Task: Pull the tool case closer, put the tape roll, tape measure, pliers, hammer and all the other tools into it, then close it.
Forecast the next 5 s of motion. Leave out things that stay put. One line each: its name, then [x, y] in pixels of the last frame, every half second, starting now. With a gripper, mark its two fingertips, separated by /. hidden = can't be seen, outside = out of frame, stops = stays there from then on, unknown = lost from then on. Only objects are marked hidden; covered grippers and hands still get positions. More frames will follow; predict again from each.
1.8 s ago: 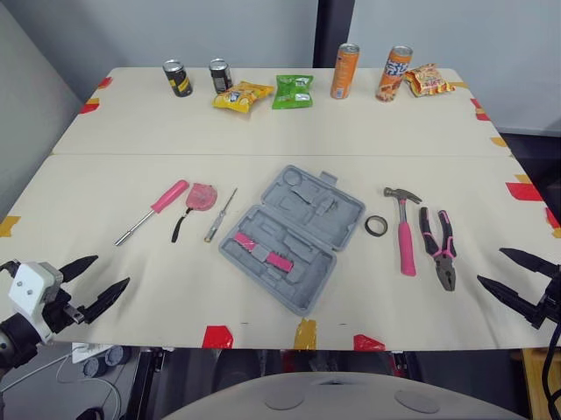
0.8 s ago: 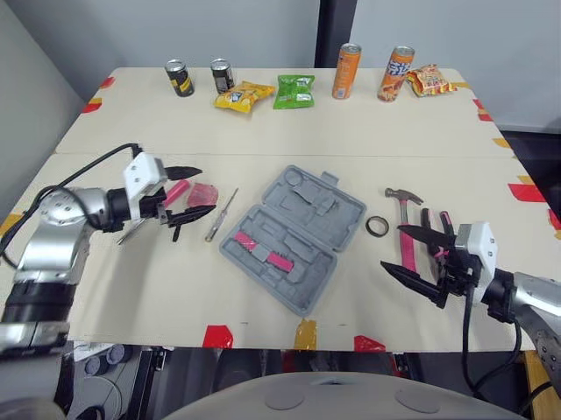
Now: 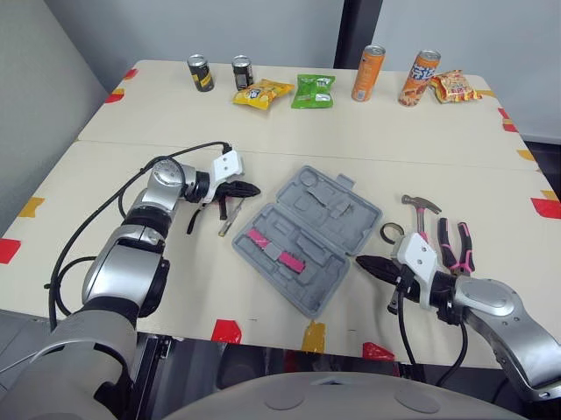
grey tool case: [307, 240] [307, 240] [307, 240] [307, 240] [306, 248] [306, 264] [307, 280] [308, 294] [308, 303] stops
left gripper: [260, 191]/[259, 193] [267, 193]/[267, 196] [274, 197]/[273, 199] [277, 203]/[276, 205] [271, 219]/[269, 222] [266, 240]/[264, 243] [261, 261]/[260, 264] [261, 278]/[259, 280] [261, 289]/[259, 291] stops
right gripper: [356, 257]/[356, 260] [354, 256]/[354, 259] [352, 255]/[352, 257] [349, 251]/[351, 254] [352, 250]/[353, 253] [353, 260]/[354, 263] [353, 272]/[354, 275] [356, 288]/[357, 291] [357, 300]/[359, 302] stops

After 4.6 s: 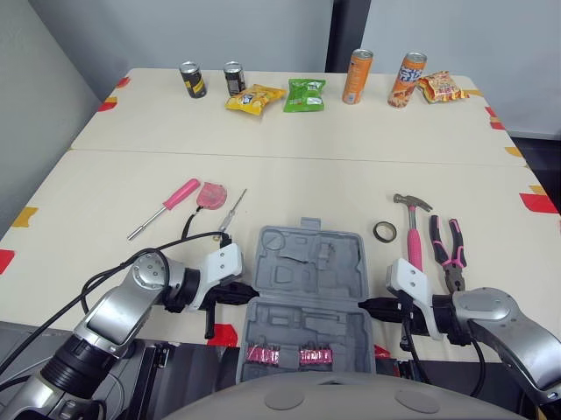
left gripper: [259, 293]/[258, 296] [260, 292]/[258, 295] [260, 292]/[259, 294] [261, 291]/[260, 293] [262, 290]/[261, 292] [263, 289]/[262, 292] [263, 288]/[262, 291] [265, 287]/[263, 290] [265, 285]/[264, 288] [262, 282]/[261, 285] [252, 279]/[252, 282]
right gripper: [358, 304]/[359, 306] [358, 302]/[359, 305] [358, 300]/[359, 303] [359, 299]/[360, 301] [359, 297]/[360, 300] [360, 297]/[361, 300] [361, 297]/[361, 300] [361, 297]/[362, 300] [362, 297]/[363, 300] [365, 297]/[366, 299] [373, 297]/[374, 300]

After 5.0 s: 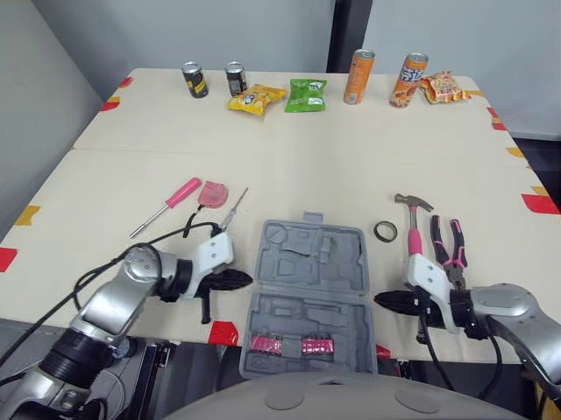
black tape roll: [386, 231] [383, 229] [379, 228] [377, 227] [377, 227] [380, 227] [380, 227] [379, 227] [379, 226] [357, 206] [295, 208]
pink tape measure: [213, 195] [210, 195] [206, 196] [203, 196] [203, 196] [206, 195] [206, 195] [205, 196] [204, 196] [203, 197] [199, 197]
left gripper: [252, 279]/[252, 282] [183, 268]/[195, 275] [114, 257]/[139, 269] [69, 244]/[103, 261] [161, 215]/[177, 252] [216, 213]/[222, 262] [229, 217]/[234, 268] [234, 219]/[239, 272] [237, 222]/[242, 275] [227, 223]/[238, 271] [203, 229]/[222, 270]
right gripper: [373, 297]/[374, 300] [432, 284]/[423, 293] [490, 271]/[471, 286] [534, 253]/[507, 273] [451, 216]/[434, 249] [397, 215]/[404, 257] [383, 219]/[395, 252] [376, 221]/[387, 242] [373, 223]/[382, 235] [352, 204]/[359, 214] [291, 204]/[299, 215]

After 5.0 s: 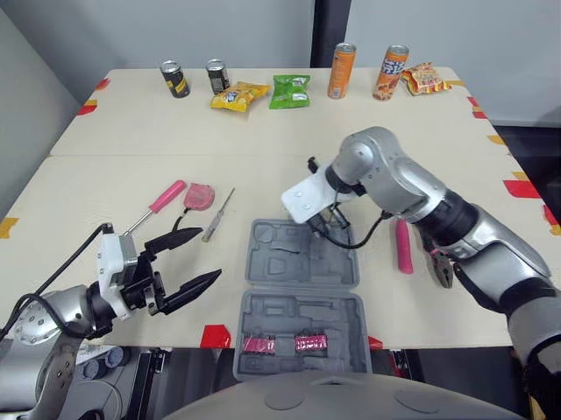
black tape roll: [295, 208] [266, 233] stops
left gripper: [203, 229]/[222, 270] [196, 232]/[215, 275] [194, 233]/[212, 276] [192, 234]/[209, 276] [192, 234]/[209, 276] [192, 234]/[209, 276] [191, 234]/[207, 277] [190, 233]/[204, 277] [190, 230]/[203, 274] [191, 231]/[203, 276] [168, 217]/[189, 254]
right gripper: [291, 204]/[299, 215] [261, 228]/[270, 240] [261, 228]/[270, 240] [259, 228]/[268, 241] [258, 228]/[267, 241] [256, 224]/[266, 241] [248, 223]/[252, 237] [243, 222]/[243, 234] [250, 225]/[251, 235] [252, 228]/[253, 235] [285, 180]/[283, 190]

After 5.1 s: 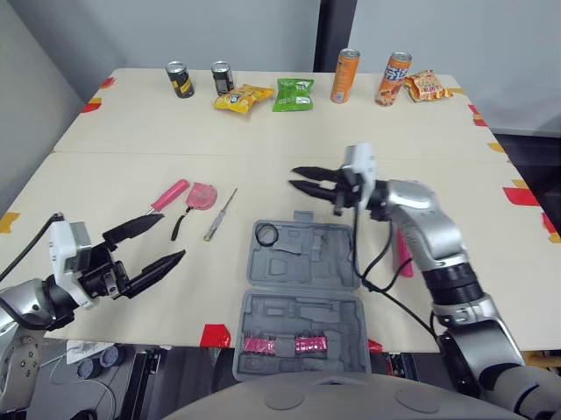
pink tape measure: [202, 196] [208, 195] [202, 198] [202, 198] [202, 198] [207, 195] [209, 195] [211, 194] [209, 199] [197, 221] [188, 240]
left gripper: [164, 214]/[186, 250] [115, 247]/[143, 272] [103, 255]/[131, 280] [102, 251]/[128, 275] [122, 233]/[150, 257] [152, 211]/[186, 220] [175, 207]/[207, 217] [181, 207]/[210, 214] [192, 211]/[206, 216] [191, 239]/[198, 243] [189, 263]/[192, 266]
right gripper: [291, 170]/[288, 181] [454, 207]/[445, 214] [532, 272]/[501, 285] [530, 263]/[497, 276] [503, 225]/[473, 242] [415, 191]/[401, 232] [409, 185]/[399, 229] [408, 183]/[397, 227] [406, 185]/[395, 229] [394, 197]/[392, 247] [384, 204]/[388, 258]

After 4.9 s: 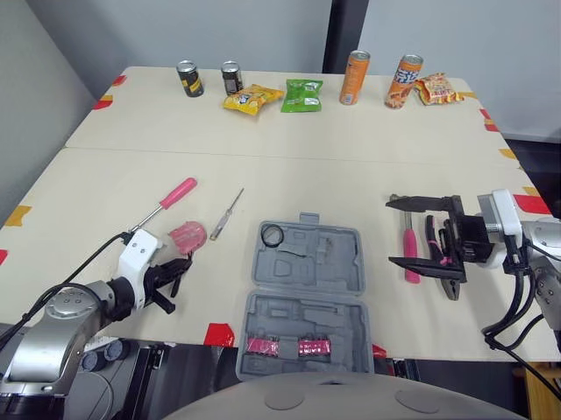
pink tape measure: [188, 237] [184, 252] [183, 252] [182, 252] [182, 253] [183, 253] [185, 252] [186, 251] [187, 253] [186, 255] [184, 267]
left gripper: [189, 260]/[192, 262] [186, 275]/[191, 281] [163, 219]/[189, 247] [169, 229]/[191, 258] [173, 236]/[193, 266] [175, 238]/[196, 268] [175, 248]/[205, 267] [175, 274]/[214, 277] [177, 272]/[202, 272] [182, 275]/[189, 275] [182, 288]/[185, 289]

